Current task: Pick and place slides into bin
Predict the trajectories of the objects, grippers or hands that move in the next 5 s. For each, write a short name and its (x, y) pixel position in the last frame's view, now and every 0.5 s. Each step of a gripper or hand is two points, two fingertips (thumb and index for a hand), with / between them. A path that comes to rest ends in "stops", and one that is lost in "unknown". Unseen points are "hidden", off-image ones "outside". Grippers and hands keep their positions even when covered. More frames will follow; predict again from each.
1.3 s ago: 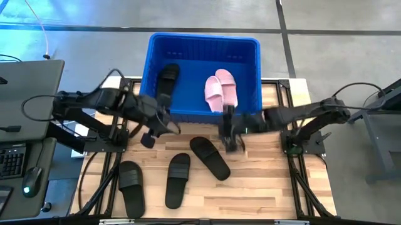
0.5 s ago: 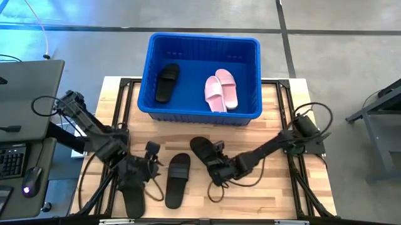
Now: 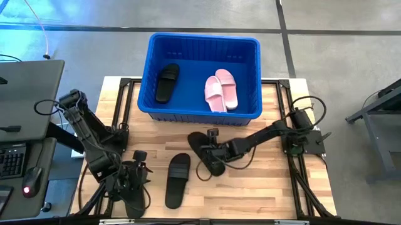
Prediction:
black slide sandal: (206, 154) (204, 131) (202, 109) (200, 87) (214, 92) (221, 93) (222, 95) (221, 96) (223, 98) stops
black slide sandal: (177, 181) (176, 183) (175, 186) stops
right gripper: (202, 149)/(204, 153) (201, 126)/(203, 131) (200, 104)/(202, 109) (199, 82)/(200, 86) (213, 86)/(215, 90) (222, 88)/(224, 92) (223, 89)/(226, 94) (222, 91)/(226, 96) (209, 90)/(213, 100) (198, 120)/(200, 132) (190, 162)/(191, 172)

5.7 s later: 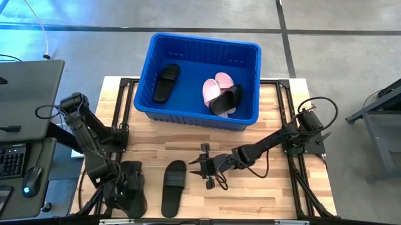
black slide sandal: (133, 189) (130, 180) (129, 180) (128, 180) (141, 184) (156, 160) (169, 110) (174, 94) (175, 97) stops
left gripper: (139, 178)/(137, 186) (133, 174)/(132, 179) (133, 173)/(132, 178) (131, 171)/(132, 176) (144, 174)/(146, 178) (159, 151)/(160, 155) (168, 103)/(169, 108) (170, 90)/(168, 94) (172, 93)/(169, 97) stops
right gripper: (188, 164)/(189, 172) (188, 163)/(189, 171) (188, 162)/(189, 169) (188, 161)/(189, 169) (188, 160)/(189, 168) (188, 159)/(189, 167) (187, 157)/(188, 165) (187, 154)/(187, 161) (189, 153)/(189, 161) stops
hand on the right: outside outside outside outside outside outside outside outside (380, 157)/(373, 165) (338, 71)/(329, 76) (315, 23)/(309, 29)

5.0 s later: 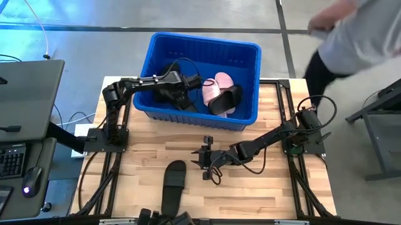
black slide sandal: (174, 189) (174, 189) (174, 189) (174, 189) (174, 189) (174, 189) (171, 187) (166, 184) (175, 140) (186, 94) (199, 84)
left gripper: (174, 93)/(169, 99) (177, 91)/(169, 100) (180, 92)/(174, 103) (182, 160)/(174, 170) (179, 171)/(173, 181) (175, 181)/(171, 193) (174, 178)/(172, 185) (169, 174)/(170, 178) (175, 129)/(177, 134) (186, 86)/(186, 90) (198, 81)/(196, 85)
right gripper: (191, 153)/(191, 161) (191, 153)/(191, 161) (192, 158)/(193, 166) (195, 165)/(196, 174) (194, 160)/(194, 168) (193, 154)/(192, 162) (194, 156)/(193, 164) (194, 157)/(194, 164) (200, 162)/(199, 169) stops

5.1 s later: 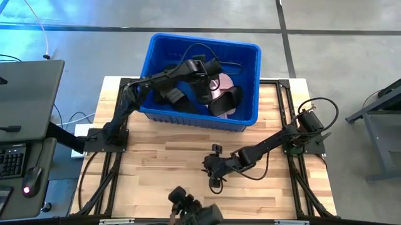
black slide sandal: (201, 84) (200, 89) (198, 95) stops
left gripper: (200, 81)/(198, 86) (201, 86)/(195, 89) (199, 83)/(187, 86) (175, 86)/(167, 95) (151, 88)/(146, 103) (138, 95)/(135, 113) (142, 108)/(139, 123) (145, 121)/(142, 134) (149, 125)/(145, 138) (153, 128)/(150, 141) (154, 129)/(150, 141)
right gripper: (202, 162)/(201, 170) (206, 165)/(204, 172) (210, 171)/(209, 178) (220, 165)/(220, 173) (229, 160)/(231, 168) (238, 154)/(241, 163) (246, 149)/(249, 157) (254, 144)/(258, 151) (254, 142)/(257, 150) (253, 139)/(256, 147) (258, 137)/(261, 144)

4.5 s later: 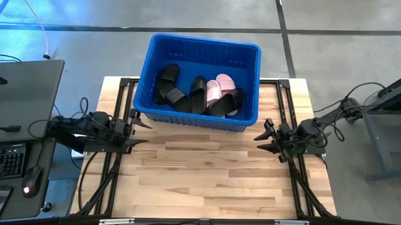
right gripper: (253, 139)/(256, 147) (258, 137)/(261, 144) (261, 135)/(264, 142) (258, 134)/(260, 141) (255, 132)/(256, 139) stops

